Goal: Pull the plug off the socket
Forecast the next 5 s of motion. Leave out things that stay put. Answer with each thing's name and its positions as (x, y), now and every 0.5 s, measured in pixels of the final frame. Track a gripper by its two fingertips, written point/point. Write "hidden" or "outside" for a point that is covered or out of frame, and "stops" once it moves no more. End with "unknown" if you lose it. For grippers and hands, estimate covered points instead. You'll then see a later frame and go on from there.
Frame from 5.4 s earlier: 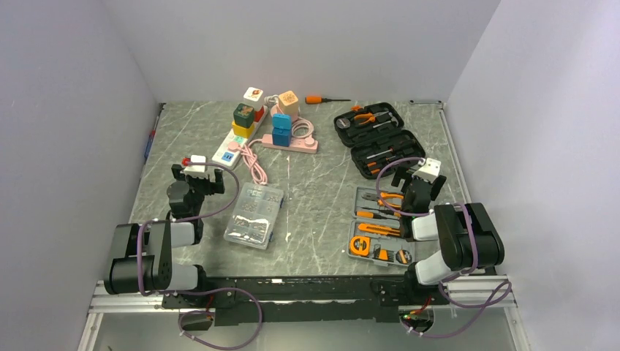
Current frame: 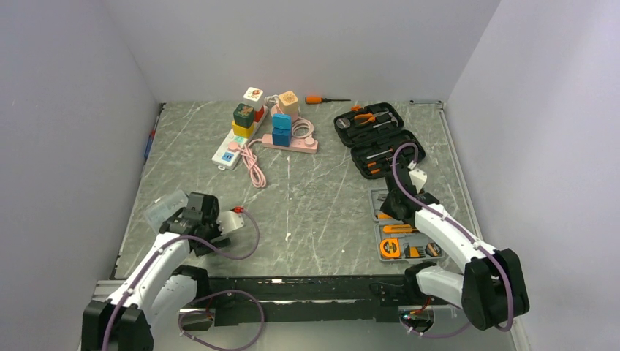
robot's left gripper: (194, 218)/(203, 244) (190, 187)/(209, 211) (135, 230)/(164, 242) (119, 233)/(148, 245) (134, 191)/(161, 202) (180, 187)/(203, 201) (181, 228)/(203, 245) (168, 241)/(186, 263) (151, 226)/(167, 249) (155, 212)/(169, 236) (170, 190)/(191, 208)
robot's right gripper: (387, 208)/(391, 210) (362, 208)/(366, 209) (384, 204)/(385, 205) (369, 200)/(371, 201) (366, 204)/(367, 205) (369, 203)/(372, 204) (362, 204)/(381, 209) (363, 203)/(383, 208) (364, 202)/(381, 206) (363, 162)/(379, 167) (350, 158)/(365, 160)

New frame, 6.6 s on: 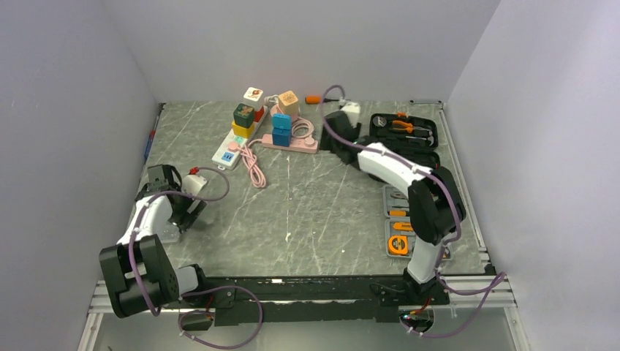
white power strip with coloured cubes: (240, 136) (240, 136) (240, 136) (252, 149) (272, 184) (274, 187) (274, 189) (272, 189) (268, 188) stops
pink power strip: (290, 143) (290, 143) (290, 143) (304, 143) (319, 157) (320, 157) (320, 158) (319, 159) (317, 163) stops
blue cube plug adapter: (281, 130) (281, 130) (281, 130) (294, 131) (314, 150) (316, 151) (316, 151) (316, 152) stops
pink plug with bundled cord: (251, 164) (251, 164) (253, 165) (274, 178) (304, 214) (307, 217) (309, 219) (307, 221) (301, 221) stops
round pink socket with beige cube: (287, 107) (287, 107) (287, 107) (285, 110) (290, 130) (290, 132) (290, 134) stops
robot's left gripper: (163, 209)/(186, 224) (180, 190)/(204, 203) (181, 193)/(206, 206) (184, 191)/(208, 206) (195, 193)/(215, 216) (211, 199)/(222, 229) (222, 191)/(229, 220) (250, 199)/(249, 227) (258, 210)/(253, 234) (262, 207)/(259, 228) (262, 207)/(262, 228)
robot's right gripper: (326, 142)/(345, 145) (258, 170)/(280, 162) (248, 173)/(261, 167) (274, 185)/(277, 184) (304, 220)/(308, 219) (300, 205)/(321, 194) (298, 208)/(313, 197) (298, 206)/(301, 204) (291, 206)/(293, 205) (285, 205)/(286, 204) (285, 207)/(287, 206)

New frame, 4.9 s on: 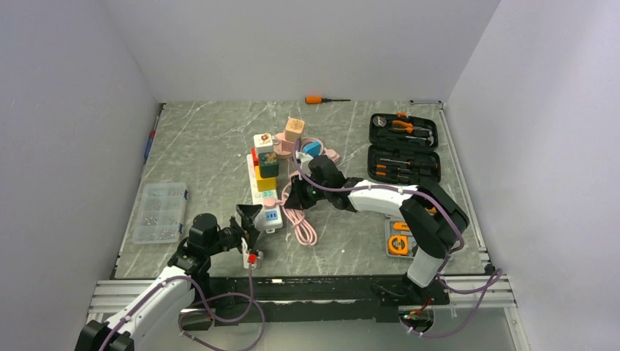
pink power strip: (316, 166) (316, 166) (315, 165) (314, 164) (314, 166) (314, 166) (314, 164) (314, 165) (313, 167) (315, 158) (324, 149)
blue cube plug adapter: (313, 156) (312, 156) (310, 154) (309, 152) (308, 153) (307, 153) (307, 151) (307, 153) (307, 154) (311, 144) (321, 134)
pink plug with bundled cord: (296, 222) (295, 222) (295, 216) (295, 213) (294, 213) (293, 213) (290, 215) (287, 217) (286, 219) (290, 211) (306, 207)
robot's left gripper: (262, 206)/(262, 227) (264, 209)/(265, 225) (267, 209)/(267, 218) (262, 206)/(263, 214) (262, 206)/(262, 214) (260, 206)/(260, 214) (258, 203)/(258, 211) (256, 207)/(254, 215) (254, 208)/(252, 216) (254, 211)/(251, 219) (253, 216)/(250, 224)
robot's right gripper: (285, 206)/(287, 205) (284, 207)/(285, 206) (279, 213)/(292, 203) (289, 198)/(304, 181) (280, 203)/(289, 186) (278, 197)/(283, 187) (277, 191)/(278, 189) (276, 193)/(277, 191) (275, 194)/(277, 192) (277, 191)/(279, 189) (299, 176)/(301, 174)

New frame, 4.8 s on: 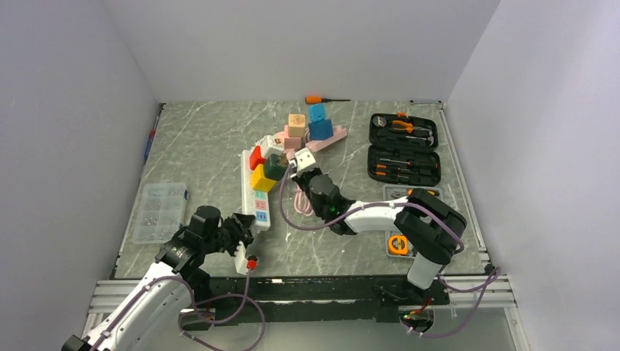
pink power strip: (323, 141) (327, 167) (329, 176) (329, 176) (329, 176) (329, 176) (329, 176) (329, 176) (329, 176) (328, 177) (324, 178)
blue cube plug adapter: (320, 123) (323, 157) (326, 171) (326, 171) (326, 171) (326, 171) (326, 171) (327, 171) (327, 171) (325, 170) (321, 171)
pink plug with bundled cord: (302, 194) (314, 233) (319, 245) stops
round pink socket with beige cube: (293, 134) (285, 138) stops
robot's left gripper: (253, 218)/(250, 226) (251, 210)/(249, 217) (245, 212)/(239, 237) (238, 196)/(243, 225) (242, 186)/(252, 211) (234, 191)/(243, 215) (232, 192)/(242, 218) (245, 181)/(257, 210) (285, 188)/(294, 217) (300, 174)/(313, 198) (308, 168)/(322, 191)
robot's right gripper: (300, 163)/(302, 162) (309, 208)/(312, 206) (311, 229)/(324, 221) (335, 186)/(361, 183) (327, 186)/(352, 185) (327, 185)/(352, 185) (343, 172)/(367, 176) (344, 165)/(365, 171) (344, 159)/(358, 165) (338, 163)/(347, 167) (328, 177)/(337, 180)

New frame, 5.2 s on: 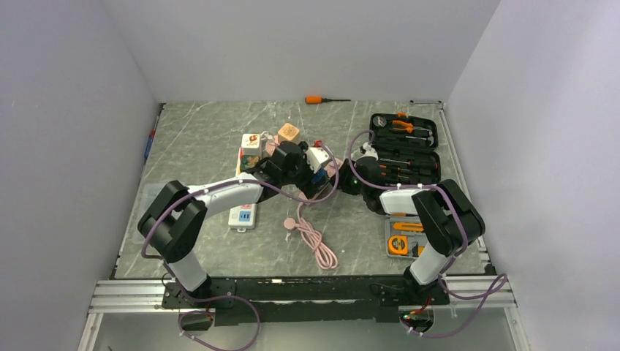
blue cube plug adapter: (319, 172) (320, 172) (322, 171) (321, 172) (320, 172) (318, 170) (315, 169) stops
pink plug with bundled cord: (313, 241) (313, 241) (312, 236) (310, 240) (310, 240) (310, 240) (308, 241) (306, 241) (301, 239) (292, 234) (294, 239)
robot's left gripper: (309, 164)/(324, 186) (313, 170)/(325, 190) (318, 169)/(326, 182) (315, 172)/(325, 184) (314, 171)/(325, 181) (312, 169)/(323, 179) (306, 167)/(318, 175) (304, 166)/(316, 174) (304, 167)/(316, 175) (304, 163)/(316, 171) (307, 168)/(318, 176)
robot's right gripper: (329, 180)/(338, 183) (338, 168)/(349, 174) (338, 171)/(350, 179) (334, 170)/(342, 181) (325, 170)/(330, 179) (328, 171)/(329, 174) (325, 170)/(327, 174) (325, 170)/(327, 174) (325, 170)/(327, 174) (321, 169)/(326, 182) (315, 168)/(318, 182)

